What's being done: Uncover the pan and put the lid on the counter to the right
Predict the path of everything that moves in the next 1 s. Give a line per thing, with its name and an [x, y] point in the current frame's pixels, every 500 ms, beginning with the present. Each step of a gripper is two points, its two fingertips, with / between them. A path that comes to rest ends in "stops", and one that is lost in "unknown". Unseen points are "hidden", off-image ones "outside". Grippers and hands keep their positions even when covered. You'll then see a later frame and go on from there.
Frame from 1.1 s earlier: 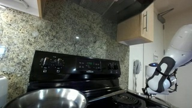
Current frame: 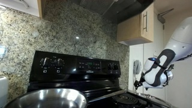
gripper: [146, 89]/[137, 89] [138, 85]/[130, 86] [133, 84]/[125, 85]

